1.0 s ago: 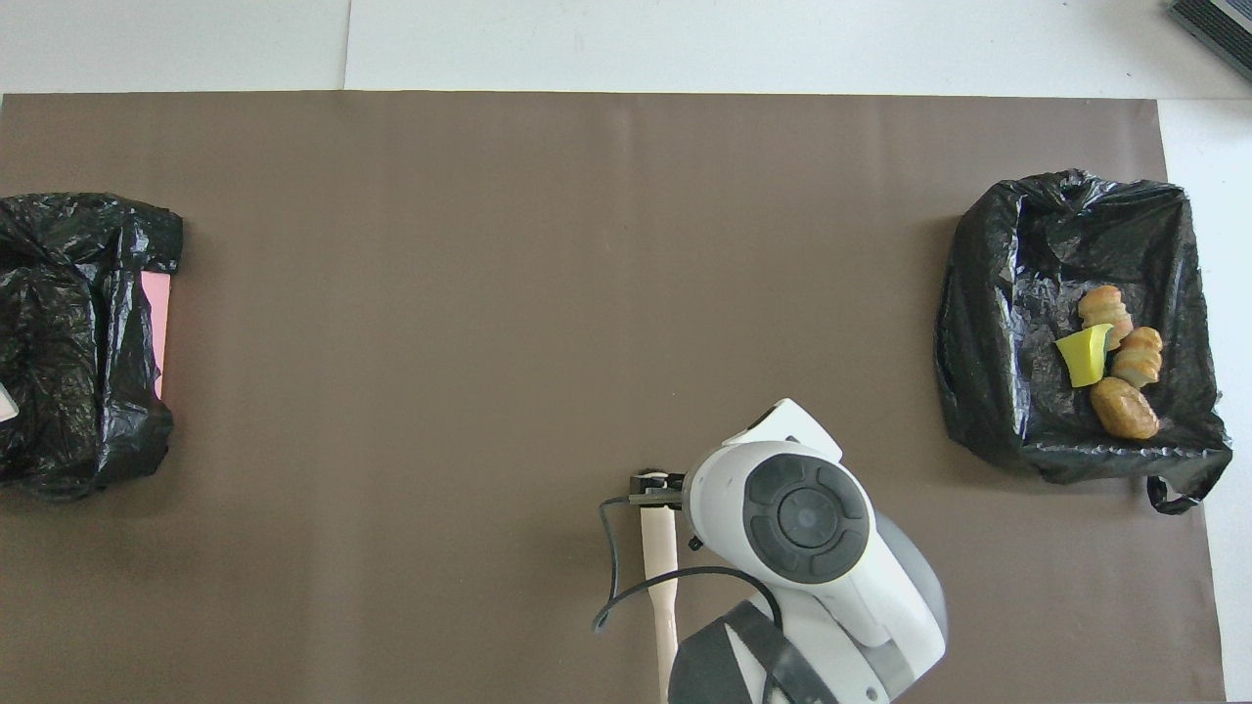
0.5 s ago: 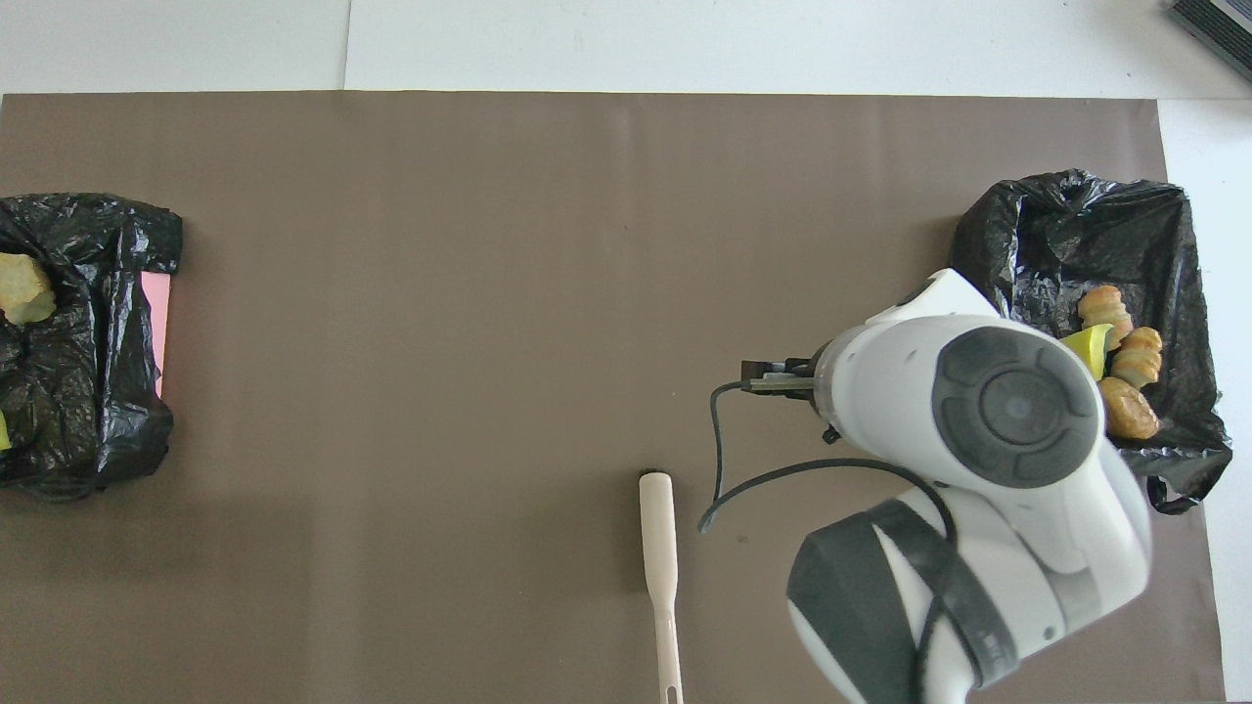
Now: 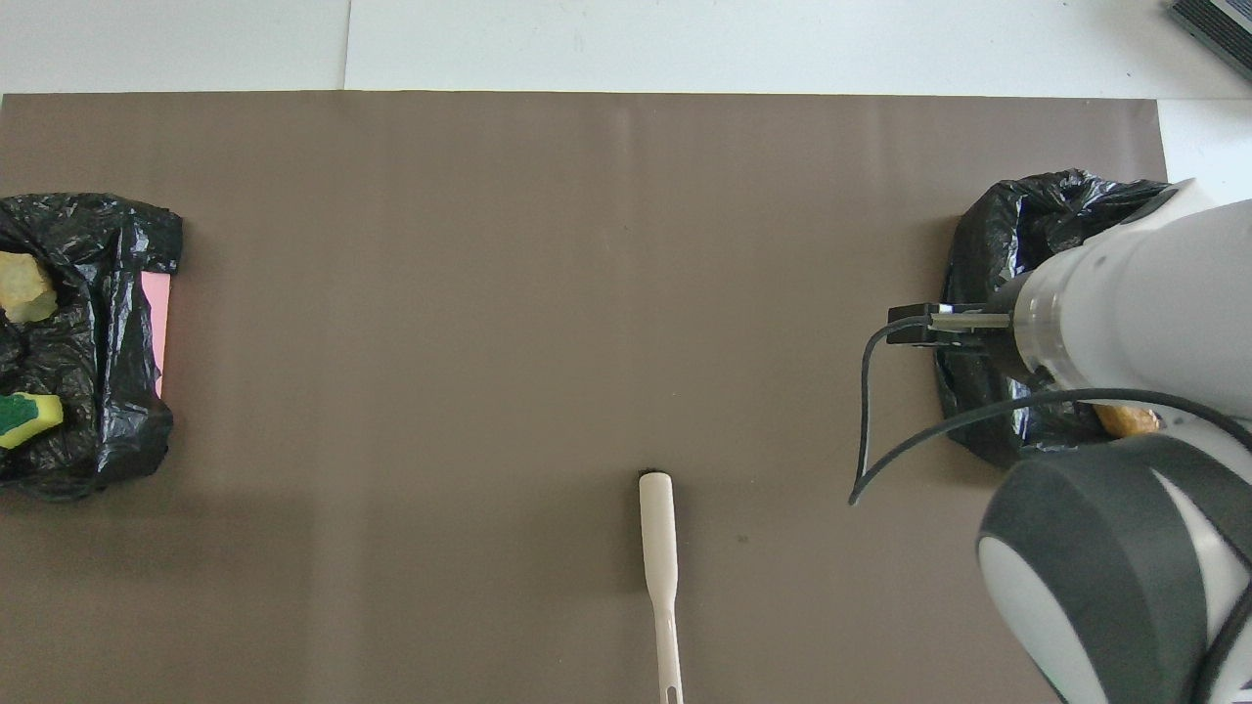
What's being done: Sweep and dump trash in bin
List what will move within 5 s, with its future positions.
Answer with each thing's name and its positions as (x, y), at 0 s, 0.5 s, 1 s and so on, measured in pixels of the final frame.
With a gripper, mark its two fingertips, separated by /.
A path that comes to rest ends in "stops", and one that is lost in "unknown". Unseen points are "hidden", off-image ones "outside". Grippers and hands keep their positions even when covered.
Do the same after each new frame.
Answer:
beige dustpan: hidden (0, 332) (41, 254) (262, 249) (447, 258) (577, 262) (623, 255) stops
robot's left gripper: outside outside outside (205, 325)/(181, 307) (412, 339)/(386, 329) (578, 342)/(551, 341) (645, 323)/(619, 324) (649, 316)/(610, 317) (655, 293)/(579, 288) (440, 262)/(346, 247) (181, 298)/(69, 275)
robot's right gripper: (1020, 337)/(912, 329) (1206, 349)/(1083, 331) outside/(1167, 363) outside/(1146, 355) outside/(1139, 356) stops

